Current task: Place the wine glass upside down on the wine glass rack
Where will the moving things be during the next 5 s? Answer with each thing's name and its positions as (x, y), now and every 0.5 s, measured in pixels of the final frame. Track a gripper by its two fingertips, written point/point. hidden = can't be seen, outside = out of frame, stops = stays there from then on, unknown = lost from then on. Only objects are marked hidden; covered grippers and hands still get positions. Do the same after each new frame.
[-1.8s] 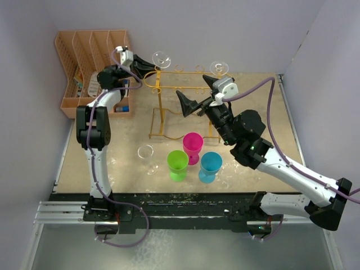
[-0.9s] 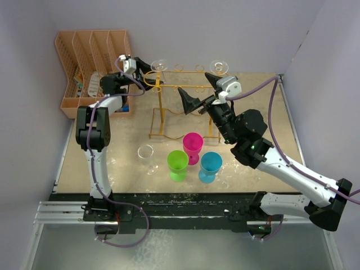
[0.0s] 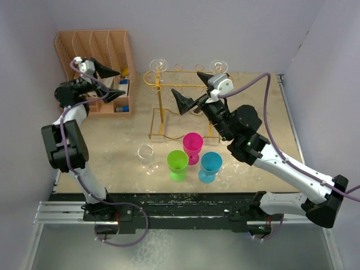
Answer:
clear wine glass: (147, 158) (147, 158) (147, 158) (147, 158) (147, 158) (147, 158) (147, 158) (147, 158) (147, 158) (139, 151) (110, 123)
robot's left gripper: (121, 74)/(125, 92) (115, 87)/(117, 100) (117, 104)/(117, 109) (114, 100)/(116, 107) (97, 117)/(110, 122) (128, 139)/(134, 146) (138, 141)/(143, 147) (142, 143)/(146, 148) (143, 146)/(143, 146) (136, 143)/(136, 143) (98, 116)/(98, 116)
robot's right gripper: (173, 88)/(197, 72) (182, 118)/(199, 94) (193, 140)/(207, 112) (191, 138)/(205, 112) (194, 128)/(212, 104) (198, 119)/(219, 99) (202, 115)/(225, 97) (202, 115)/(225, 98) (206, 114)/(229, 97) (211, 109)/(236, 96) (217, 100)/(241, 93)

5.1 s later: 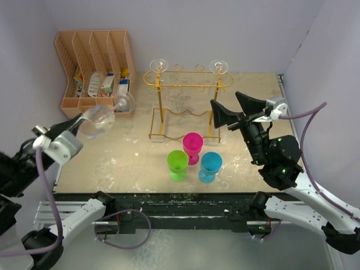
clear wine glass: (103, 117) (116, 79) (128, 88) (133, 89) (136, 89) (137, 89) (138, 89) (138, 88) (181, 71) (220, 104) (227, 117)
robot's left gripper: (86, 113)/(86, 113) (98, 88)/(98, 88) (110, 112)/(110, 112) (116, 110)/(116, 110) (116, 111)/(116, 111) (119, 108)/(119, 108) (120, 110)/(120, 110) (120, 109)/(120, 109) (96, 92)/(124, 100) (96, 76)/(120, 100) (102, 95)/(124, 113)
robot's right gripper: (212, 99)/(235, 91) (177, 96)/(192, 85) (155, 86)/(156, 80) (154, 78)/(154, 72) (142, 77)/(142, 72) (139, 77)/(139, 74) (138, 77)/(138, 74) (138, 74)/(138, 74) (182, 57)/(182, 57) (224, 94)/(225, 93) (222, 108)/(223, 108)

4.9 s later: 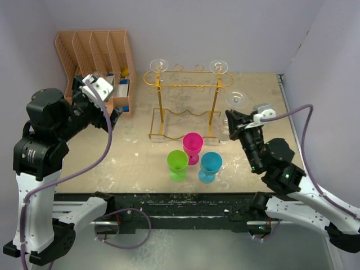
clear wine glass: (229, 118) (219, 112) (213, 107) (215, 106) (216, 105) stops
green plastic wine glass: (178, 165) (178, 165) (178, 165) (178, 165) (178, 165) (178, 165) (178, 165) (178, 165) (178, 165) (175, 167) (168, 175)
robot's left gripper: (100, 90)/(123, 109) (100, 102)/(122, 120) (93, 103)/(117, 118) (93, 105)/(117, 120) (93, 105)/(117, 119) (93, 105)/(117, 120) (103, 112)/(123, 129) (125, 135)/(133, 156) (155, 134)/(161, 152) (168, 143)/(173, 155) (168, 162)/(168, 162)
robot's right gripper: (228, 109)/(228, 109) (217, 103)/(218, 102) (215, 100)/(215, 99) (218, 98)/(219, 98) (219, 98)/(219, 98) (215, 99)/(219, 98) (215, 105)/(234, 102) (217, 135)/(237, 122) (217, 145)/(234, 129) (218, 143)/(236, 127) (220, 142)/(240, 127)

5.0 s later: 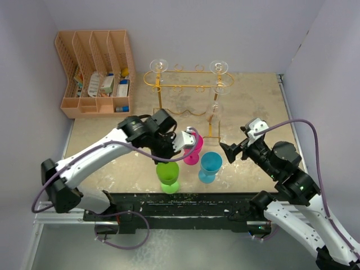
green plastic wine glass: (168, 175) (153, 152) (145, 139) (150, 149) (153, 150) (154, 149) (151, 147) (167, 135) (186, 126) (194, 118) (194, 111)
robot's left gripper: (168, 162)/(168, 162) (130, 143)/(130, 143) (121, 143)/(121, 143) (129, 156)/(129, 156) (134, 158)/(134, 158) (136, 156)/(136, 156) (134, 152)/(134, 152) (127, 149)/(143, 151) (90, 94)/(117, 112) (93, 97)/(116, 117) (93, 101)/(116, 120)
robot's right gripper: (220, 142)/(240, 127) (215, 135)/(234, 122) (206, 146)/(215, 133) (195, 150)/(198, 138) (175, 142)/(181, 131) (160, 138)/(162, 133) (161, 130)/(161, 129) (172, 121)/(173, 120) (189, 116)/(190, 116) (196, 104)/(197, 103) (193, 98)/(194, 97)

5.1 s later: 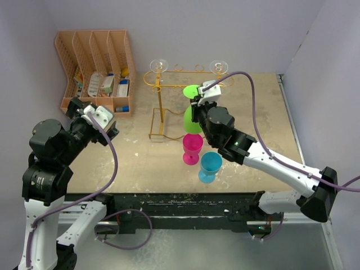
green plastic wine glass: (193, 111) (196, 112) (197, 110) (196, 108) (196, 107) (196, 105) stops
robot's left gripper: (93, 101)/(116, 120) (93, 104)/(116, 122) (93, 106)/(116, 124) (93, 108)/(116, 125) (95, 112)/(117, 129) (97, 114)/(119, 131) (116, 133)/(129, 154) (126, 144)/(132, 166) (120, 141)/(129, 161) (120, 140)/(130, 159) (120, 140)/(131, 159)
robot's right gripper: (193, 98)/(195, 98) (198, 99)/(200, 98) (198, 97)/(200, 97) (196, 96)/(197, 95) (195, 96)/(205, 95) (193, 98)/(210, 98) (196, 108)/(219, 103) (194, 138)/(206, 124) (199, 151)/(206, 144) (205, 161)/(214, 155) (198, 168)/(206, 162)

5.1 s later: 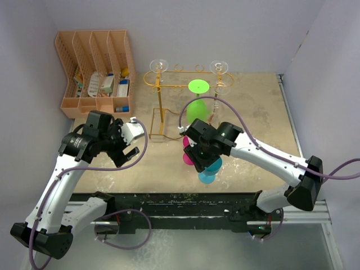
blue plastic wine glass: (210, 167) (200, 162) (178, 153) (171, 127) (164, 101) (157, 76) (148, 84) (142, 91) (140, 91) (140, 98) (143, 115)
robot's left gripper: (120, 140)/(131, 159) (122, 141)/(132, 160) (105, 110)/(127, 129) (70, 96)/(96, 94) (115, 77)/(126, 76) (134, 75)/(140, 75) (132, 68)/(137, 68) (137, 65)/(137, 65) (138, 64)/(138, 64) (134, 73)/(135, 74) (156, 105)/(156, 105)
robot's right gripper: (198, 169)/(206, 163) (201, 170)/(201, 170) (188, 155)/(188, 155) (199, 93)/(199, 93) (155, 100)/(155, 99) (153, 105)/(153, 104) (144, 110)/(144, 109) (132, 117)/(132, 117) (123, 126)/(134, 118) (151, 149)/(173, 123) (170, 137)/(193, 119)

